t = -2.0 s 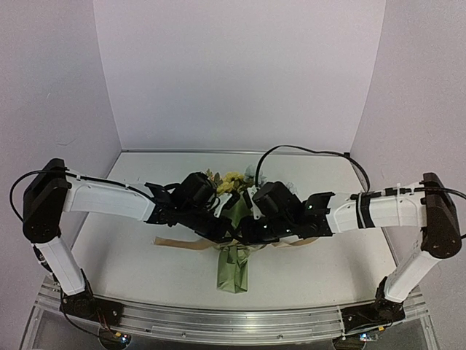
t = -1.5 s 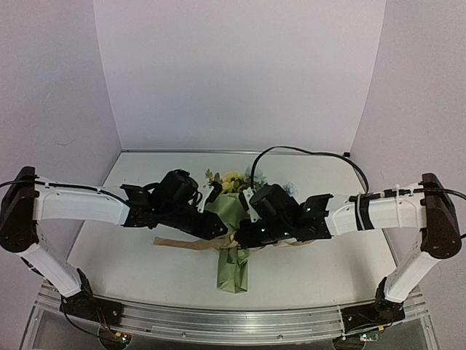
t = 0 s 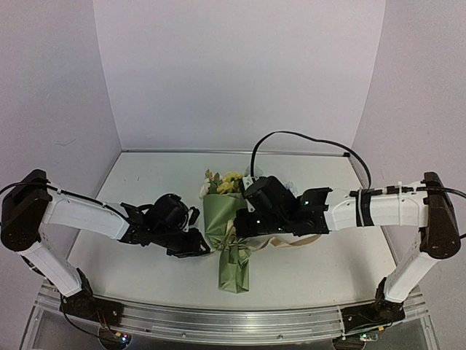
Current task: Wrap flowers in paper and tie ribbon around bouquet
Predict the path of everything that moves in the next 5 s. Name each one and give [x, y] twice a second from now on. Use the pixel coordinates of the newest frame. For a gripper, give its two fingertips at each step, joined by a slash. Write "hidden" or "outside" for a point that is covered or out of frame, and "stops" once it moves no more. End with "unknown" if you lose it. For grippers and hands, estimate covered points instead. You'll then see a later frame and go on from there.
left gripper: [210, 250]/[209, 252] [220, 232]/[218, 234] [230, 225]/[228, 228] [235, 231]/[233, 234] [235, 231]/[233, 234] [234, 230]/[232, 233] [234, 230]/[232, 233] [234, 231]/[232, 234] [234, 232]/[232, 234] [231, 232]/[229, 235] [229, 238]/[227, 241]
right gripper: [234, 222]/[236, 226] [235, 217]/[235, 222] [235, 217]/[236, 223] [236, 218]/[237, 223] [259, 226]/[262, 232] [287, 237]/[294, 243] [291, 238]/[297, 244] [290, 237]/[296, 245] [290, 236]/[296, 245] [274, 211]/[279, 216] [238, 199]/[241, 203]

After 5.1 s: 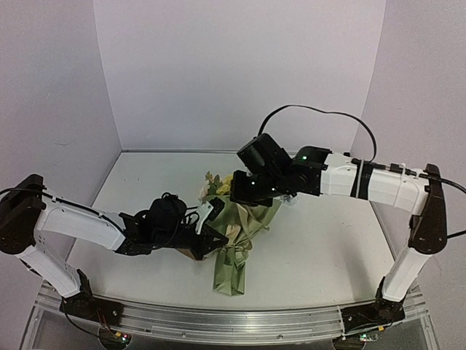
tan ribbon: [228, 237] [225, 238] [223, 241] [222, 242] [221, 243] stops
left gripper: [229, 239]/[227, 242] [229, 242]/[227, 244] [228, 250]/[226, 252] [230, 246]/[229, 248] [233, 242]/[232, 245] [233, 243]/[232, 246] [234, 244]/[232, 247] [232, 243]/[231, 246] [231, 242]/[230, 245] stops
right gripper: [230, 198]/[233, 201] [214, 202]/[218, 206] [210, 211]/[214, 215] [219, 210]/[223, 214] [227, 209]/[230, 214] [229, 219]/[232, 224] [231, 228]/[234, 233] [229, 230]/[233, 236] [228, 232]/[233, 237] [230, 231]/[234, 236] [233, 230]/[236, 235]

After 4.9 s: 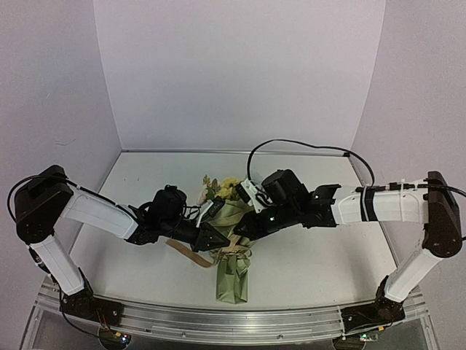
tan ribbon: [219, 245] [219, 244] [218, 243] [218, 243] [218, 243] [218, 243] [217, 245] [214, 245] [215, 247] [217, 251] [222, 255]
left gripper: [231, 242]/[229, 245] [225, 222]/[224, 225] [219, 217]/[218, 220] [216, 220]/[212, 225] [216, 222]/[208, 230] [214, 224]/[205, 234] [207, 227]/[200, 236] [192, 232]/[190, 235] [196, 235]/[195, 238] [225, 246]/[225, 249] [252, 269]/[250, 272]
right gripper: [233, 230]/[236, 235] [235, 230]/[237, 234] [236, 228]/[239, 232] [236, 227]/[239, 231] [236, 226]/[238, 230] [236, 225]/[238, 230] [235, 225]/[238, 229] [232, 222]/[234, 226] [228, 222]/[231, 227] [225, 221]/[228, 225] [224, 219]/[227, 224]

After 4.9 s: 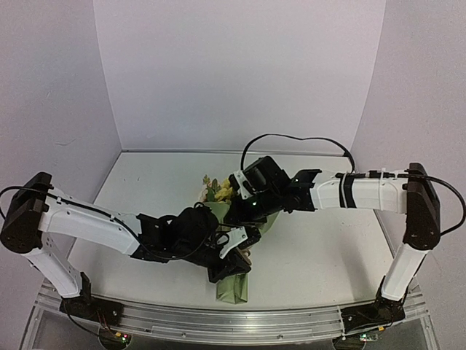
left gripper: [251, 268]/[250, 271] [252, 272]/[251, 276] [242, 253]/[240, 257] [224, 228]/[222, 232] [227, 231]/[225, 235] [227, 231]/[226, 234] [226, 228]/[224, 231] stops
right gripper: [224, 219]/[226, 224] [224, 220]/[227, 224] [223, 220]/[226, 225] [222, 221]/[225, 225] [221, 223]/[224, 227] [224, 232]/[227, 237] [229, 245]/[233, 251] [226, 253]/[231, 260] [225, 255]/[230, 263] [226, 253]/[231, 261] [235, 248]/[240, 255]

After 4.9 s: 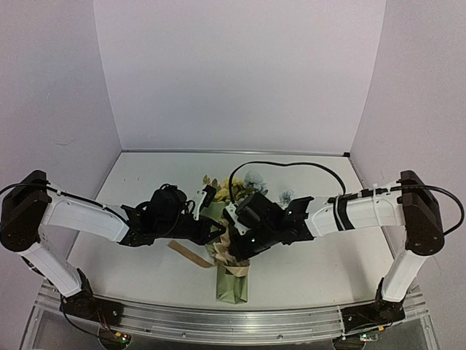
left gripper: [226, 227]/[224, 231] [224, 227]/[223, 230] [223, 232]/[222, 235] [222, 238]/[221, 241] [221, 241]/[220, 244] [222, 235]/[221, 238] [222, 234]/[221, 237] [223, 234]/[221, 237] [223, 236]/[221, 239] [223, 242]/[222, 245] [226, 252]/[223, 255]
right gripper: [229, 251]/[234, 257] [253, 240]/[257, 247] [261, 245]/[264, 252] [268, 251]/[271, 257] [269, 256]/[272, 261] [244, 259]/[247, 265] [236, 259]/[240, 266] [233, 258]/[236, 266] [230, 257]/[234, 264] [233, 251]/[235, 257] [230, 247]/[233, 253]

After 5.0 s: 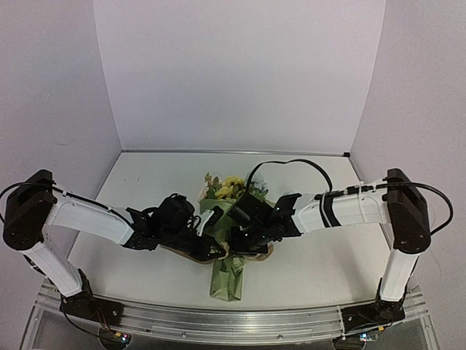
left gripper: [226, 252]/[224, 255] [227, 254]/[225, 258] [227, 254]/[225, 257] [227, 254]/[225, 257] [227, 253]/[224, 257] [227, 251]/[225, 255] [228, 247]/[226, 251] [225, 247]/[223, 250] [221, 247]/[219, 251] [215, 244]/[213, 248] [206, 239]/[205, 243]

